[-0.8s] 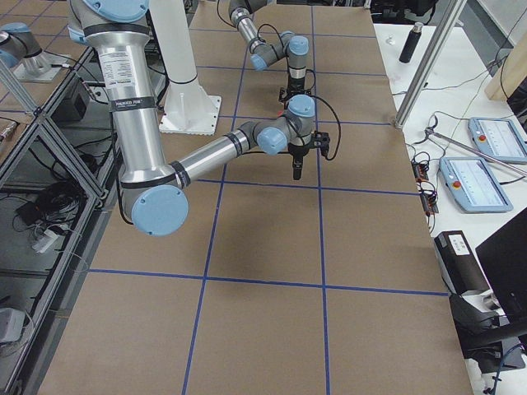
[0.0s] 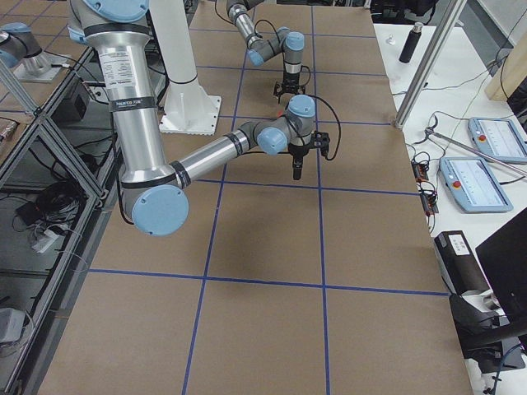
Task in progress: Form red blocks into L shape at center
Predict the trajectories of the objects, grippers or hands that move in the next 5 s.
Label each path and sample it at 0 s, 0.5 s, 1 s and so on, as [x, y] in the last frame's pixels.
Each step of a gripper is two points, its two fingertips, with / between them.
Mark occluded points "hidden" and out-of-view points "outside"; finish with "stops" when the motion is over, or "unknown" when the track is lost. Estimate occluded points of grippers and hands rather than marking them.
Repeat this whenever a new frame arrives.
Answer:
robot's left gripper: [279, 102]/[296, 104] [278, 103]/[295, 105] [277, 104]/[294, 106] [277, 103]/[294, 106] [276, 97]/[293, 100] [269, 71]/[283, 75] [269, 39]/[276, 45] [277, 16]/[280, 22] [284, 4]/[284, 10] [285, 1]/[285, 7] [288, 1]/[287, 7]
robot's right gripper: [297, 160]/[296, 178] [297, 160]/[296, 178] [297, 160]/[296, 178] [297, 160]/[297, 178] [297, 161]/[297, 179] [300, 161]/[299, 179] [306, 164]/[305, 183] [307, 179]/[308, 200] [307, 196]/[308, 219] [310, 207]/[311, 232] [314, 205]/[315, 230]

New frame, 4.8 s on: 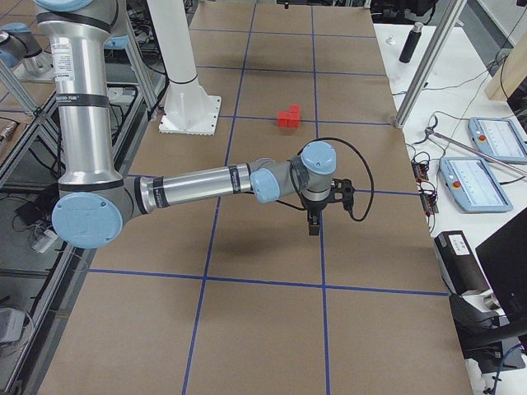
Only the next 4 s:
robot's right gripper: [312, 207]/[313, 232] [318, 204]/[320, 229] [319, 204]/[321, 228] [319, 204]/[320, 229] [317, 208]/[318, 233] [316, 212]/[317, 237] [318, 211]/[318, 237] [319, 217]/[320, 243] [328, 212]/[329, 237]

